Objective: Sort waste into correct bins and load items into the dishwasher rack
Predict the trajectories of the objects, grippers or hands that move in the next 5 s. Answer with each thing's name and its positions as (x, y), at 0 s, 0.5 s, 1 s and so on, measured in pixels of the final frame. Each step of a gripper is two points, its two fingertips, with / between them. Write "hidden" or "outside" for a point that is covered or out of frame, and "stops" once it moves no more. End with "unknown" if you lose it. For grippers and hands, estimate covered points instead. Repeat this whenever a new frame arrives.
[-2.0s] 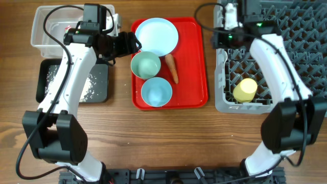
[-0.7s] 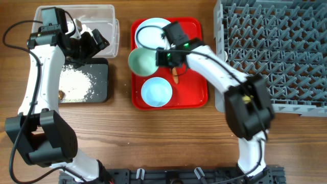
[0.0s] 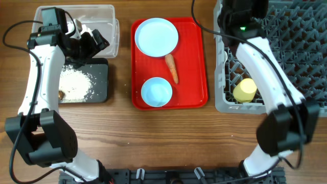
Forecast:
green bowl: hidden (254, 10) (252, 12) (247, 12) (242, 15) (237, 19) stops
light blue bowl: (156, 92) (156, 92) (156, 92) (156, 92) (156, 92) (156, 92) (156, 92) (156, 92) (158, 92) (171, 78) (238, 41)
robot's right gripper: outside outside outside (248, 1)/(248, 0) (227, 9)/outside (199, 15)/(218, 1) (163, 65)/(182, 62) (172, 86)/(185, 82) (170, 89)/(173, 88) (182, 79)/(182, 79) (257, 38)/(257, 38)

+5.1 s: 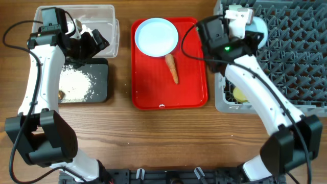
light blue bowl: (254, 33) (256, 41) (247, 43) (242, 47) (238, 50) (235, 53) stops
light blue plate: (156, 37) (156, 37) (156, 37) (156, 37) (156, 37) (156, 37) (156, 37) (156, 37) (158, 45) (161, 49) (183, 42)
orange carrot: (172, 68) (172, 68) (172, 68) (172, 68) (172, 68) (172, 68) (172, 68) (172, 68) (174, 73) (178, 82) (181, 91)
robot's right gripper: (263, 35)/(263, 35) (261, 35)/(261, 35) (248, 36)/(248, 36) (229, 43)/(242, 27) (209, 16)/(229, 6) (162, 49)/(185, 38) (168, 16)/(193, 12) (167, 40)/(185, 37) (174, 45)/(182, 45) (181, 47)/(181, 47) (209, 9)/(209, 9)

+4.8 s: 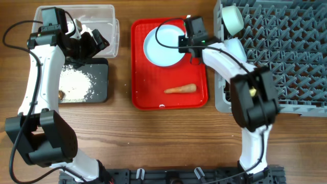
light blue plate: (165, 45) (211, 37) (257, 28) (269, 31) (263, 36) stops
orange carrot: (181, 89) (181, 94) (181, 99) (181, 101) (181, 101) (181, 101) (181, 101) (181, 101) (181, 101) (181, 100) (181, 95)
robot's left gripper: (90, 58)/(109, 44) (90, 58)/(109, 44) (90, 58)/(109, 44) (90, 58)/(109, 44) (90, 58)/(109, 44) (90, 58)/(109, 44) (111, 64)/(129, 59) (168, 77)/(182, 95) (176, 82)/(181, 101) (177, 85)/(182, 104) (179, 87)/(182, 100)
robot's right gripper: (188, 38)/(188, 38) outside outside (279, 10)/(279, 9) (251, 21)/(279, 11) (230, 25)/(260, 21) (228, 30)/(257, 29) (230, 33)/(260, 33) (235, 33)/(265, 33) stops

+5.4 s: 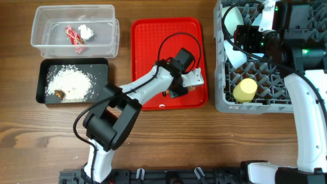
orange carrot: (180, 90) (176, 81) (157, 70) (106, 68) (71, 70) (76, 77) stops
robot's left gripper: (180, 84)/(182, 93) (174, 80)/(175, 81) (163, 60)/(166, 62) (78, 53)/(80, 52) (75, 72)/(77, 70) (78, 80)/(79, 77) (75, 86)/(79, 71) (67, 77)/(82, 53) stops
robot's right gripper: (235, 34)/(265, 35) (235, 34)/(265, 35) (235, 31)/(266, 31) (235, 30)/(266, 31) (235, 31)/(266, 31) (235, 32)/(266, 33) (235, 32)/(266, 33) (238, 32)/(269, 33) (261, 45)/(300, 46) (256, 44)/(292, 45) (236, 89)/(263, 89)

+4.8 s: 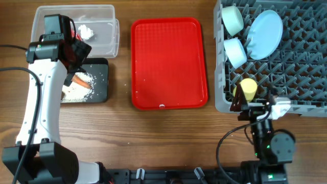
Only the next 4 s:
robot's left gripper: (68, 76)/(83, 53) (68, 76)/(83, 53) (68, 76)/(83, 53) (66, 65)/(81, 42) (68, 77)/(94, 69) (76, 94)/(102, 91) (81, 99)/(106, 96) stops
robot's right gripper: (239, 85)/(267, 85) (232, 93)/(258, 93) stops

